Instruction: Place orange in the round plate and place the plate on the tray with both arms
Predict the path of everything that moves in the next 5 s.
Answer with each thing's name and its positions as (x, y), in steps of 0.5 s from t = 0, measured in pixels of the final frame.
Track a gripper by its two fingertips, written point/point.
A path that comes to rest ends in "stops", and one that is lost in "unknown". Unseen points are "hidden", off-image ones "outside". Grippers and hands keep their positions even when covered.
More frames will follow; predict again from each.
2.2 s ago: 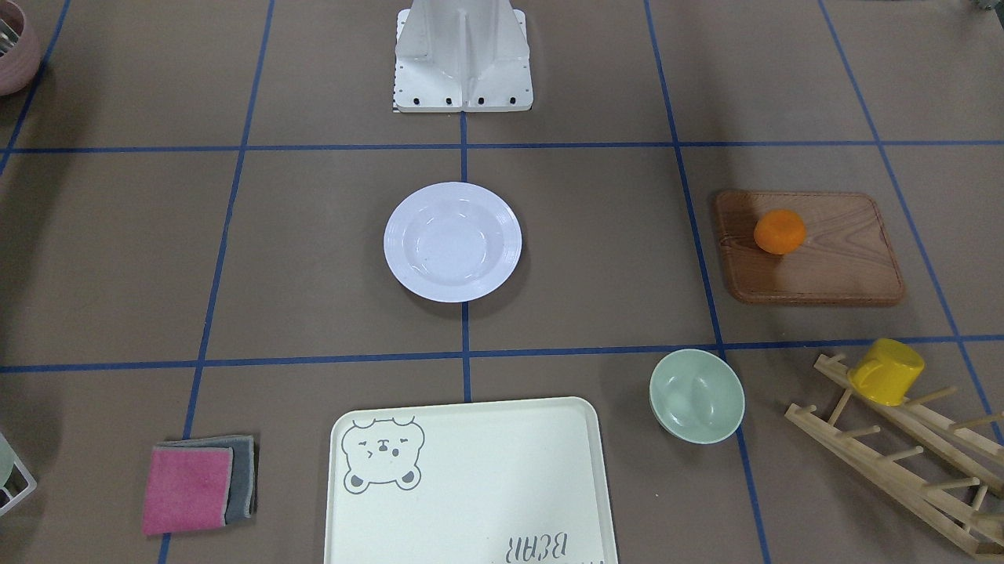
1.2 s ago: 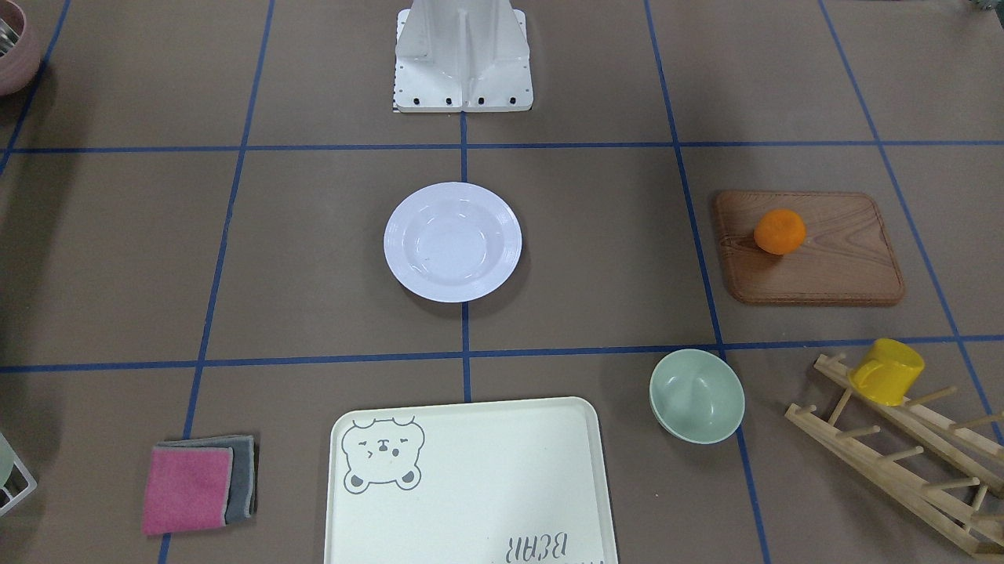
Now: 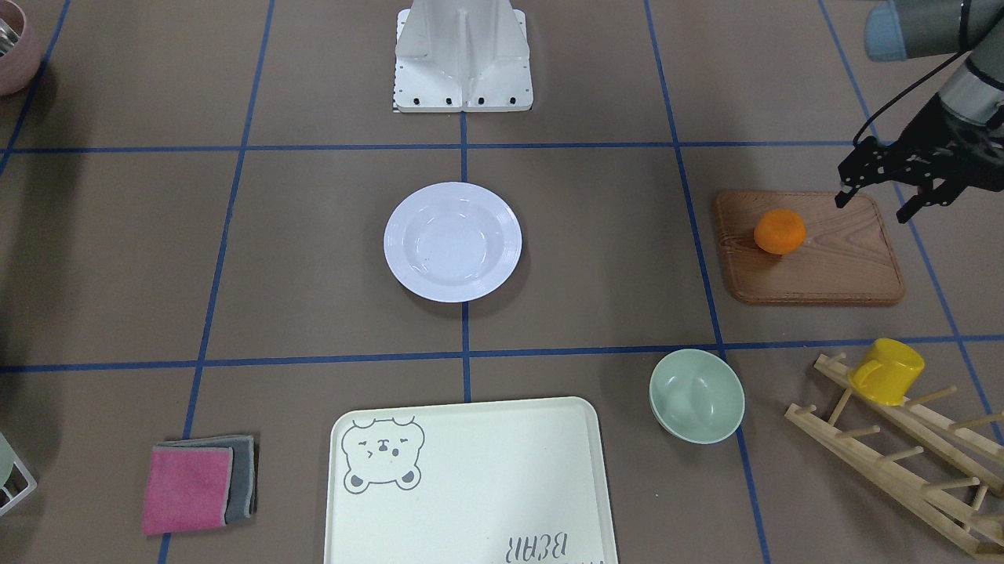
orange: (780, 232) (780, 232) (780, 232) (779, 231) (772, 227) (670, 219) (566, 216) (474, 229) (456, 246) stops
robot's left gripper: (900, 219)/(843, 205) (833, 226)/(778, 216) (812, 228)/(758, 221) (808, 237)/(756, 230) (792, 235)/(749, 228) (715, 236)/(668, 231) (582, 217)/(534, 216) (497, 232)/(450, 235) (479, 251)/(433, 254) (490, 237)/(434, 238) (626, 232)/(562, 228)
robot's right gripper: outside outside outside outside outside outside outside (67, 246)/(5, 258) (178, 255)/(123, 262) (235, 227)/(184, 233) (320, 210)/(280, 209)

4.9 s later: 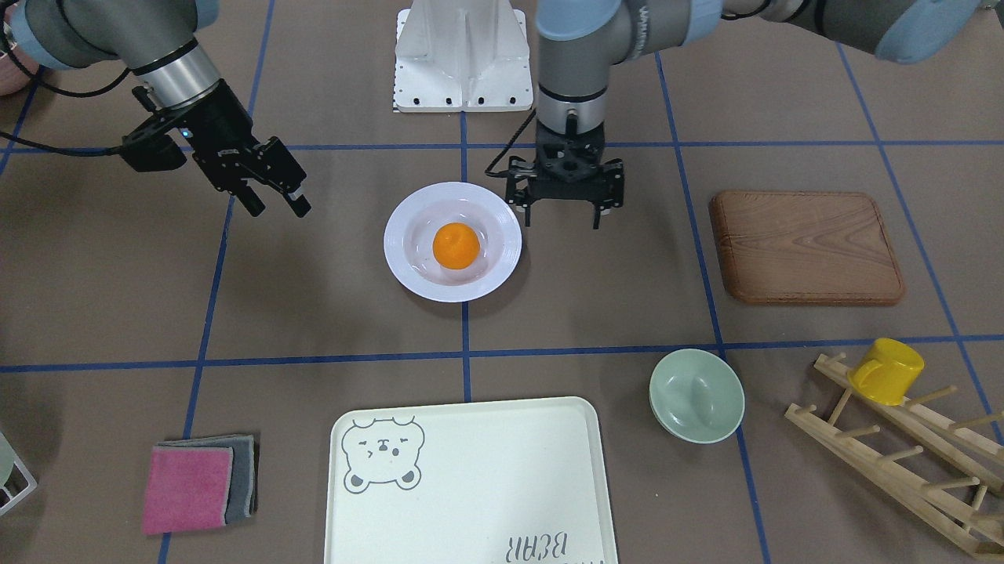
orange: (455, 246) (455, 246) (455, 246) (455, 246) (455, 246) (455, 246) (457, 247) (465, 254) (469, 301) (469, 389) (469, 477)
white round plate: (452, 241) (452, 241) (452, 241) (452, 241) (452, 241) (452, 241) (452, 242) (453, 243) (454, 286) (455, 369) (456, 452)
robot's left gripper: (588, 229)/(526, 227) (823, 251)/(750, 239) outside/(981, 233) outside outside outside outside outside outside stops
robot's right gripper: (303, 212)/(260, 213) (367, 187)/(336, 187) (384, 171)/(364, 175) (387, 170)/(373, 174) (398, 182)/(384, 183) (418, 199)/(400, 198) (424, 213)/(410, 212) (422, 221)/(419, 220) (417, 225)/(415, 226) (405, 290)/(404, 290) (424, 399)/(422, 397)

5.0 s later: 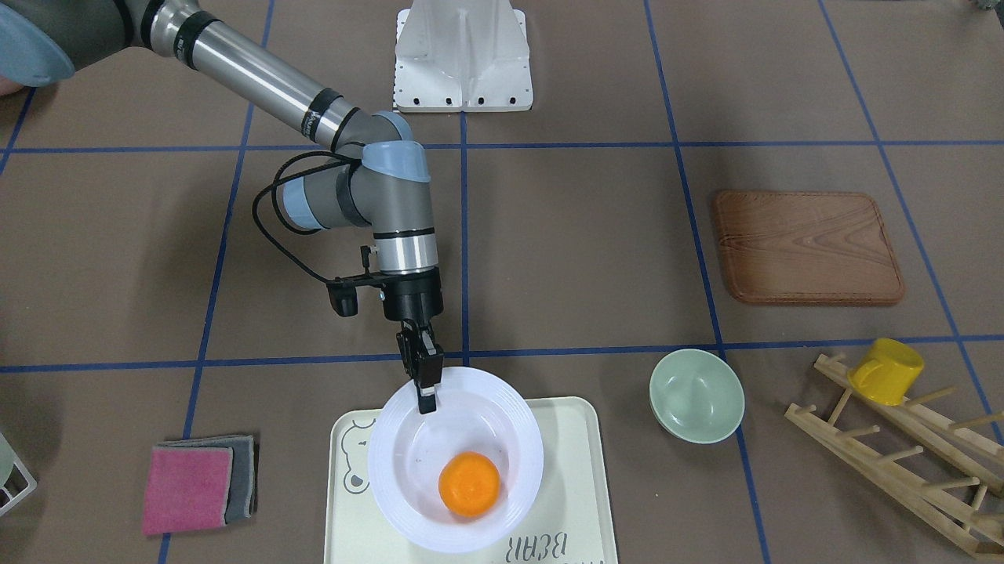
orange: (469, 484) (474, 500) (468, 503) stops
white round plate: (457, 459) (460, 477) stops
robot's right gripper: (427, 406)/(425, 403) (436, 441)/(431, 433) (447, 400)/(415, 381) (368, 374)/(309, 360) (161, 373)/(84, 374) outside outside outside outside stops

